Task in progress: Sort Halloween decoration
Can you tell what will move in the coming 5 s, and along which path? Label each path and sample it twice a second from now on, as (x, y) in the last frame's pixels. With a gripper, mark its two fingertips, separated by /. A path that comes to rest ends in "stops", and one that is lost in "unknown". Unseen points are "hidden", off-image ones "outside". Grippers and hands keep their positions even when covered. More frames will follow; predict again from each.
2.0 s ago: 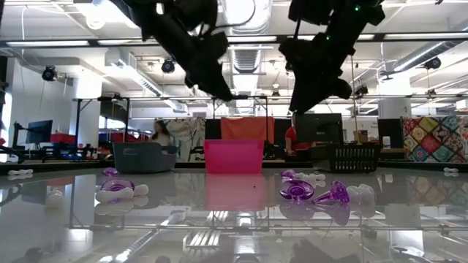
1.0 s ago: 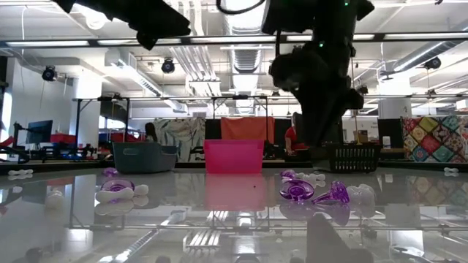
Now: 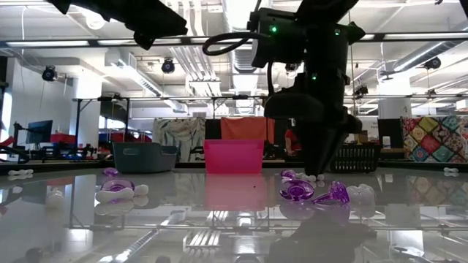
robot's left gripper: (186, 30)/(185, 25) (186, 30)/(185, 25) (185, 34)/(184, 28) (185, 36)/(184, 29) (183, 31)/(181, 24) (175, 14)/(171, 3) (164, 31)/(154, 20) (125, 103)/(110, 95) (122, 148)/(105, 144) (125, 170)/(108, 169) (127, 179)/(113, 179)
robot's right gripper: (313, 183)/(316, 183) (313, 172)/(313, 172) (297, 113)/(297, 113) (327, 129)/(327, 129) (332, 141)/(336, 139) (321, 133)/(328, 130) (303, 95)/(309, 96) (301, 88)/(307, 89) stops

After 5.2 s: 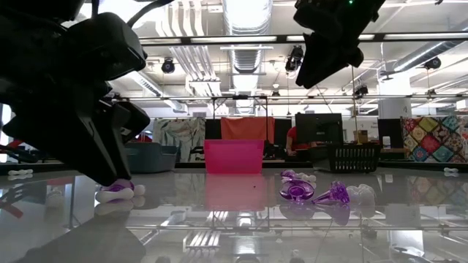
purple plastic ring: (118, 188) (118, 186) (129, 160) (151, 97) (150, 106) (142, 133) hidden hidden hidden hidden hidden
robot's left gripper: (124, 180)/(116, 179) (118, 178)/(118, 178) (130, 151)/(130, 151) (153, 89)/(153, 89) (150, 84)/(150, 84) (140, 128)/(140, 128) (138, 137)/(139, 138) (158, 99)/(160, 99) (154, 83)/(153, 80) (120, 120)/(118, 119) (112, 152)/(110, 156)
robot's right gripper: (300, 86)/(306, 88) (299, 85)/(305, 88) (299, 85)/(305, 88) (296, 79)/(302, 82) (297, 82)/(302, 86) (288, 80)/(294, 82) (283, 76)/(289, 79) (268, 77)/(274, 83) (282, 123)/(287, 127) stops

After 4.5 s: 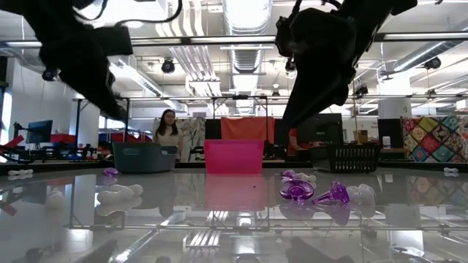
purple plastic ring: (110, 172) (110, 172) (110, 172) (110, 172) (118, 161) (146, 115) (154, 129) hidden hidden hidden hidden
robot's left gripper: (120, 120)/(118, 119) (112, 152)/(110, 156) (109, 166)/(108, 171) (106, 174)/(106, 175) (114, 163)/(114, 163) (142, 117)/(142, 117) (150, 128)/(150, 128) (150, 126)/(153, 127) (172, 100)/(174, 100) (178, 83)/(179, 82) (179, 83)/(181, 82)
robot's right gripper: (287, 121)/(291, 126) (284, 120)/(288, 124) (283, 120)/(287, 124) (281, 118)/(284, 122) (281, 118)/(284, 122) (277, 115)/(281, 120) (277, 115)/(280, 119) (278, 114)/(283, 121) (296, 122)/(305, 131) (308, 157)/(318, 159) (303, 180)/(309, 179)

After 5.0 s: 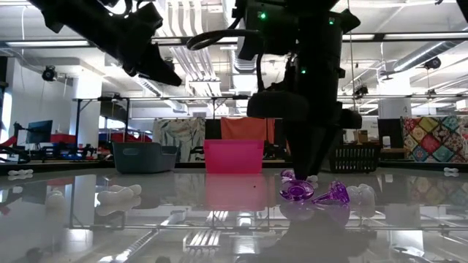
white toy bone: (309, 179) (306, 155) (258, 120) hidden hidden hidden hidden hidden hidden hidden hidden
robot's left gripper: (179, 83)/(181, 82) (187, 51)/(188, 47) (188, 36)/(188, 31) (171, 13)/(168, 2) (160, 1)/outside (165, 15)/(162, 2) (170, 31)/(168, 21) (170, 16)/(168, 9) (170, 10)/(167, 4) (170, 11)/(168, 5) (171, 8)/(169, 1)
robot's right gripper: (303, 180)/(309, 179) (310, 171)/(310, 171) (237, 111)/(237, 111) (332, 119)/(332, 119) (335, 121)/(336, 121) (328, 124)/(332, 121) (311, 111)/(315, 110) (294, 116)/(293, 115) (292, 158)/(288, 156) (289, 169)/(287, 168) (283, 175)/(283, 174)

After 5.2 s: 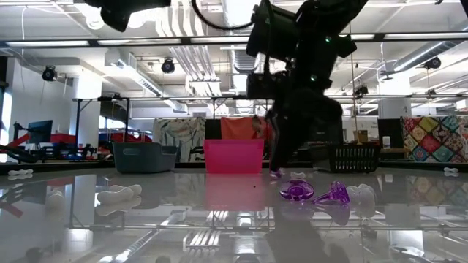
purple plastic ring: (276, 172) (175, 70) hidden hidden hidden hidden hidden hidden hidden hidden hidden
robot's left gripper: outside outside outside outside outside outside (140, 29)/(138, 22) (142, 30)/(139, 24) (144, 26)/(142, 19) stops
robot's right gripper: (272, 169)/(272, 169) (178, 69)/(178, 69) (171, 73)/(171, 73) (149, 105)/(149, 105) (147, 109)/(151, 111) (174, 105)/(179, 107) (261, 117)/(265, 119) (298, 149)/(302, 148) (296, 174)/(301, 173) (298, 188)/(298, 187) (287, 134)/(287, 134)

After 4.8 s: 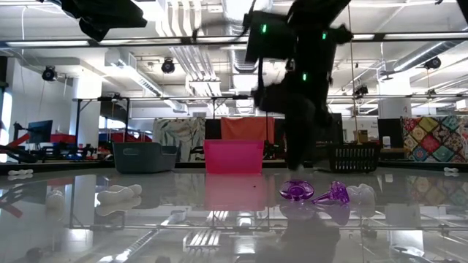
purple plastic ring: hidden hidden hidden hidden hidden hidden hidden hidden hidden (124, 73) (143, 103)
robot's left gripper: (146, 22)/(144, 16) (149, 25)/(147, 19) (154, 25)/(153, 19) (143, 32)/(141, 21) outside outside outside outside outside (91, 88)/(91, 88) (144, 94)/(144, 94)
robot's right gripper: (293, 167)/(293, 167) (313, 118)/(313, 118) (330, 131)/(332, 132) (319, 125)/(323, 125) (308, 113)/(311, 114) (307, 114)/(311, 115) (306, 112)/(310, 114) (304, 109)/(307, 111) stops

